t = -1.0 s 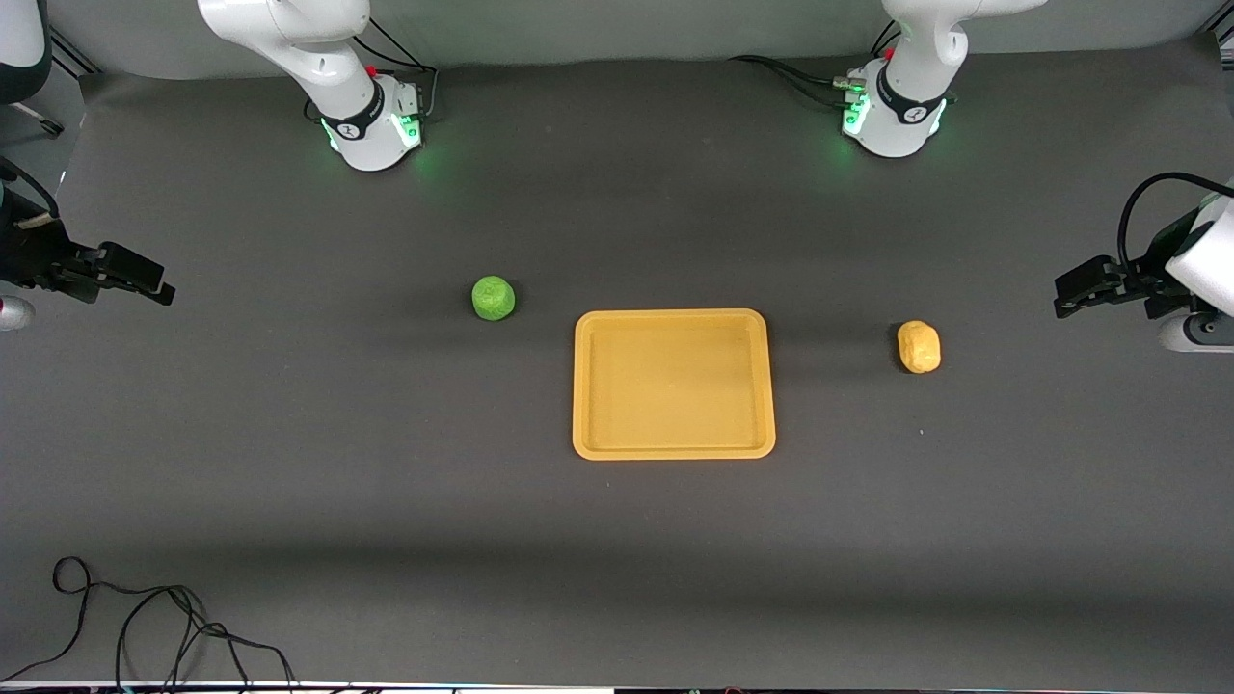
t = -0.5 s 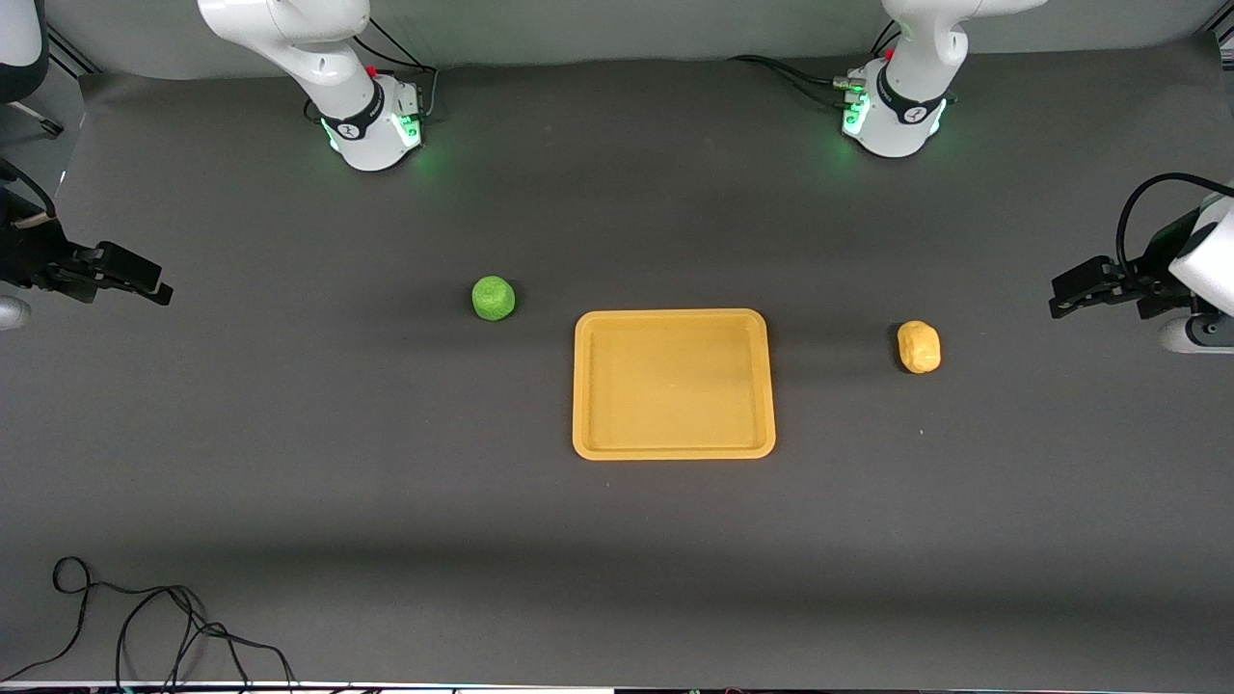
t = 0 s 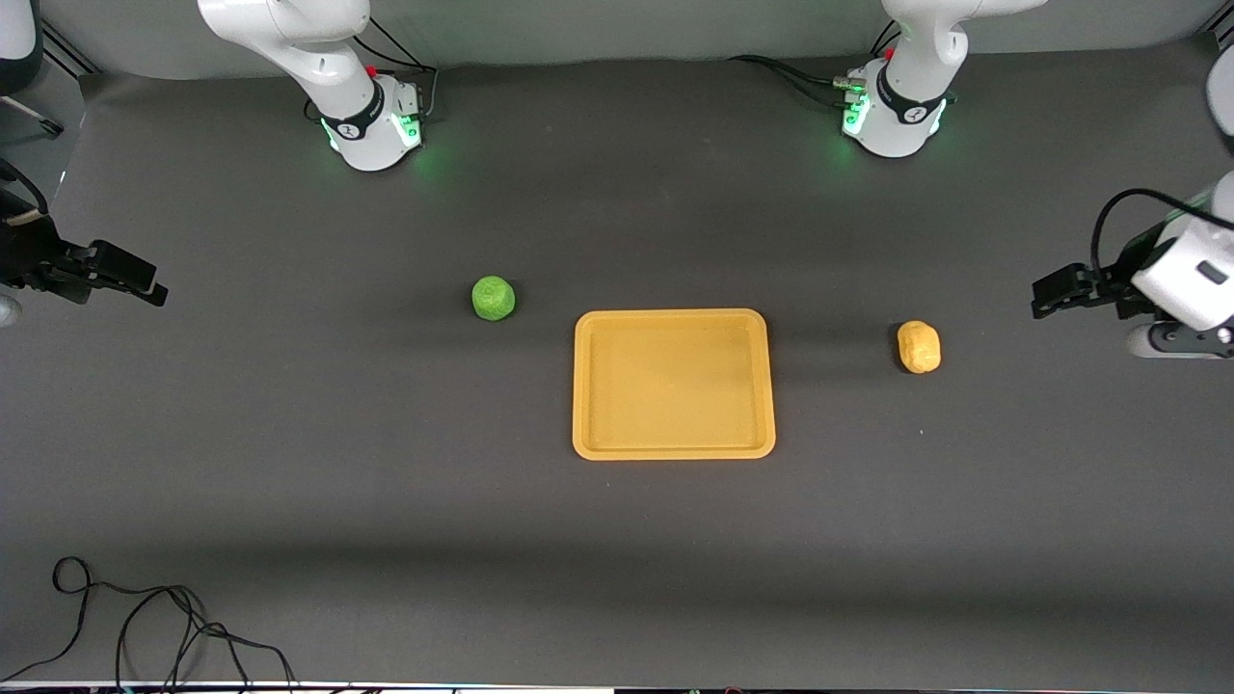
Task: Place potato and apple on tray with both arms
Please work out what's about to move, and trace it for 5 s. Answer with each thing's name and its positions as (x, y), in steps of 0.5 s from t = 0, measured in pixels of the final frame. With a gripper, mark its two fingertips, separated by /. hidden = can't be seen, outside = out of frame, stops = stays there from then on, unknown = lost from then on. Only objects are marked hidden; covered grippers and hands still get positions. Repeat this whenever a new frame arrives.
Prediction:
yellow potato: (920, 347) (920, 347) (920, 347) (920, 347) (890, 350) (830, 358) hidden hidden (740, 382) stops
robot's left gripper: (1040, 311)/(1118, 311) (962, 320)/(1026, 322) (900, 323)/(954, 326) (889, 346)/(940, 349) (891, 351)/(925, 353) (832, 374)/(865, 370) (745, 370)/(778, 364) (728, 382)/(763, 376) (725, 372)/(776, 363) (830, 353)/(894, 341) (987, 282)/(1062, 284)
robot's right gripper: (92, 297)/(162, 299) (95, 300)/(165, 302) (97, 301)/(167, 303) (171, 297)/(241, 296) (327, 235)/(394, 239) (390, 185)/(453, 187) (405, 211)/(463, 213) (434, 254)/(486, 257) (454, 286)/(502, 290) (474, 294)/(520, 299) (479, 300)/(512, 304)

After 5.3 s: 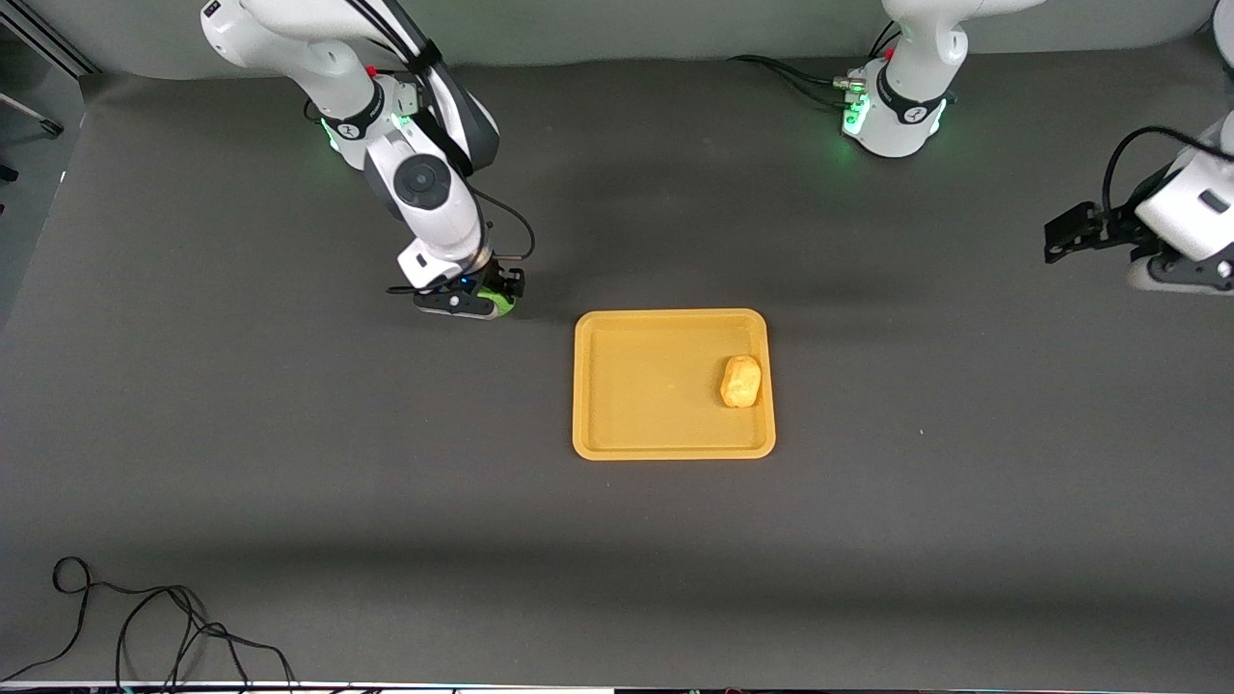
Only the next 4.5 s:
green apple: (494, 297) (473, 264) (571, 290) (662, 329) (665, 381) stops
robot's right gripper: (475, 295)/(509, 299) (448, 260)/(491, 265) (553, 284)/(599, 292) (642, 336)/(683, 344) (643, 381)/(678, 388) (643, 386)/(680, 393) (633, 363)/(689, 375) (516, 309)/(586, 322) (247, 317)/(320, 323) (92, 307)/(164, 311)

